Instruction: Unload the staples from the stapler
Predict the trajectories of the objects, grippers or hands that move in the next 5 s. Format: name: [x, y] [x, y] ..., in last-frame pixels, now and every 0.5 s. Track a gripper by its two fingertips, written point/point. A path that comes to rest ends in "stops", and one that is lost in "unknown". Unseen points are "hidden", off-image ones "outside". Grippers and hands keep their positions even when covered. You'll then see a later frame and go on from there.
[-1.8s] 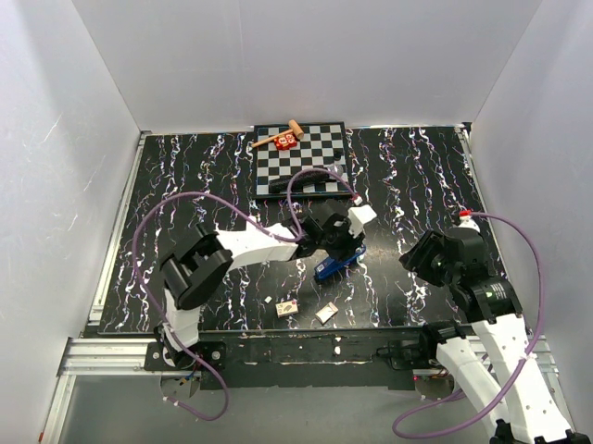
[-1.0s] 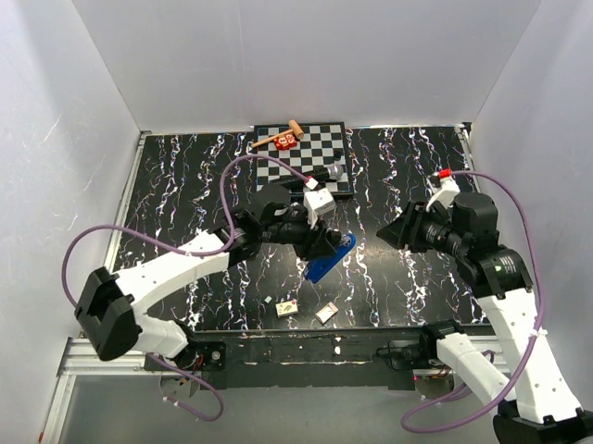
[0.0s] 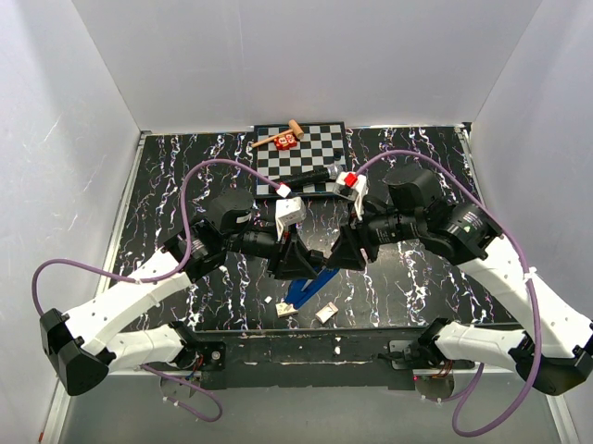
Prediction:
blue stapler: [310, 284] [308, 287] [306, 289] [302, 292] [298, 295] [294, 291] [297, 283] [300, 276] [303, 270] [305, 264] [303, 260]
robot's left gripper: [317, 266]/[318, 275] [316, 267]/[317, 276] [316, 269]/[316, 278] [312, 273]/[312, 281] [310, 275]/[310, 284] [309, 270]/[310, 278] [311, 261]/[312, 270] [310, 256]/[312, 265] [310, 248]/[313, 256] [311, 241]/[315, 249] [309, 231]/[314, 238]
robot's right gripper: [325, 264]/[330, 250] [319, 275]/[323, 261] [317, 275]/[319, 265] [316, 275]/[316, 273] [319, 285]/[320, 283] [321, 294]/[322, 292] [325, 282]/[326, 277] [333, 267]/[337, 259] [332, 242]/[332, 242] [320, 232]/[320, 232] [316, 239]/[316, 239]

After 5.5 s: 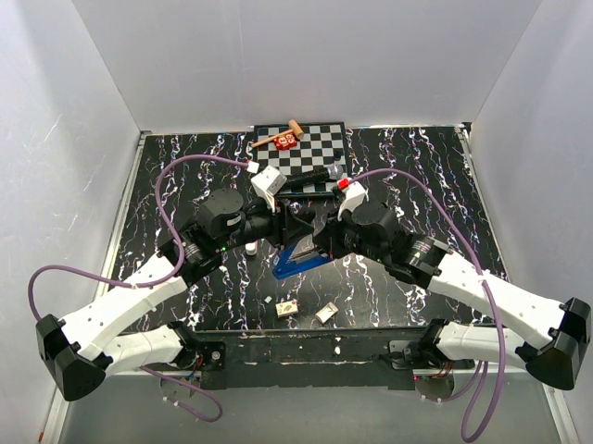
blue stapler: [299, 255] [295, 251] [292, 247] [293, 246] [291, 245] [285, 244] [282, 240] [277, 232] [272, 231] [269, 232] [267, 226]
robot's left gripper: [306, 220]/[313, 225] [304, 207]/[311, 211] [298, 195]/[307, 197] [297, 194]/[307, 195] [298, 184]/[307, 185] [293, 181]/[303, 183] [285, 181]/[294, 183] [266, 180]/[276, 182] [254, 178]/[264, 180] [250, 185]/[259, 187] [258, 200]/[266, 202]
robot's right gripper: [314, 239]/[314, 239] [306, 238]/[306, 238] [296, 244]/[296, 244] [299, 245]/[299, 245] [291, 245]/[291, 245] [285, 249]/[285, 249] [291, 244]/[291, 244] [314, 236]/[314, 236] [308, 255]/[308, 255] [294, 249]/[294, 249] [297, 229]/[297, 229]

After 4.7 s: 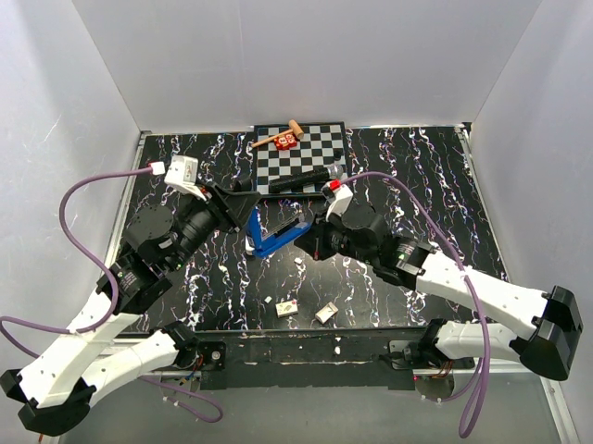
blue stapler: [269, 233] [269, 226] [285, 242] [297, 259] [302, 267] [302, 257] [285, 225] [237, 206] [221, 225] [229, 232] [231, 235]
robot's left gripper: [251, 191]/[260, 192] [264, 203]/[272, 205] [288, 220]/[293, 227] [304, 242]/[305, 252] [311, 253]/[310, 263] [311, 255]/[310, 265] [278, 197]/[287, 203] [223, 194]/[233, 195] [215, 211]/[224, 210] [224, 219]/[232, 218] [221, 216]/[239, 215]
robot's right gripper: [296, 240]/[296, 240] [302, 225]/[302, 225] [313, 240]/[313, 240] [313, 261]/[313, 261] [305, 269]/[305, 269] [314, 272]/[314, 272] [338, 250]/[338, 250] [331, 254]/[331, 254] [322, 260]/[322, 260] [319, 263]/[319, 263] [319, 266]/[319, 266]

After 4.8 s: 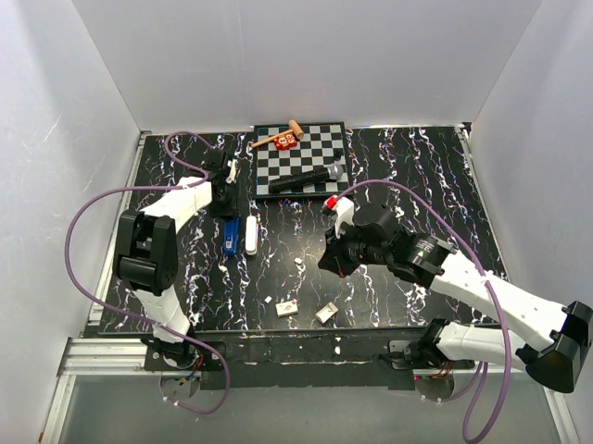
robot's left gripper: [224, 218]/[235, 217] [217, 204]/[242, 203] [220, 204]/[251, 209] [223, 212]/[252, 223] stops
robot's right gripper: [319, 264]/[319, 264] [320, 267]/[323, 265] [323, 277]/[332, 268] [308, 269]/[320, 255] [292, 265]/[302, 250] [294, 269]/[304, 255] [293, 266]/[300, 256] [294, 263]/[299, 257] [295, 262]/[297, 260] [302, 265]/[303, 263] [320, 277]/[322, 275]

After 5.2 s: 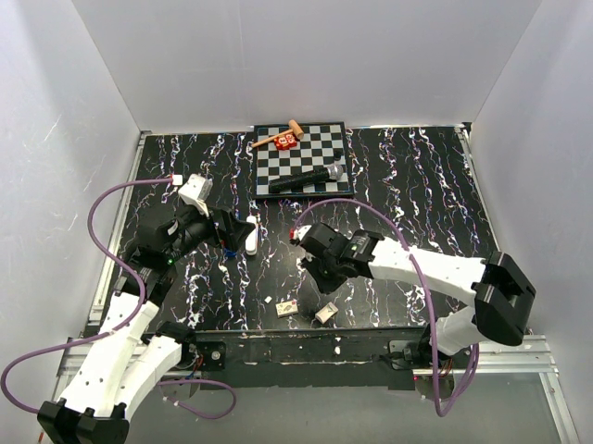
robot's left gripper: [227, 211]/[254, 224] [225, 211]/[254, 223] [225, 211]/[253, 223] [225, 212]/[254, 224] [226, 212]/[254, 224] [226, 212]/[254, 224] [226, 212]/[254, 224] [225, 212]/[253, 223] [206, 210]/[239, 216] [188, 212]/[223, 211] [188, 212]/[223, 211]
robot's right gripper: [322, 289]/[324, 287] [325, 303]/[327, 301] [323, 307]/[325, 305] [325, 311]/[327, 309] [326, 312]/[328, 310] [326, 311]/[328, 309] [324, 312]/[331, 307] [309, 298]/[318, 292] [275, 301]/[286, 291] [265, 304]/[276, 295] [261, 304]/[272, 294]

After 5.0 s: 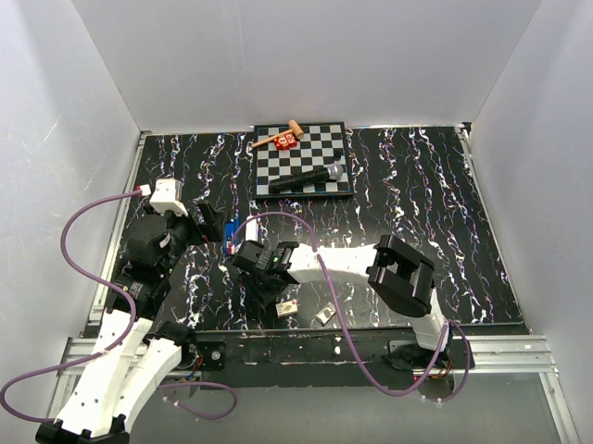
robot's right gripper: [262, 304]/[272, 294] [263, 303]/[271, 295] [266, 300]/[270, 297] [271, 297]/[275, 294] [308, 297]/[312, 294] [321, 306]/[325, 303] [318, 308]/[322, 305] [324, 313]/[327, 310] [324, 315]/[328, 312] [323, 316]/[329, 312] [322, 313]/[331, 307]

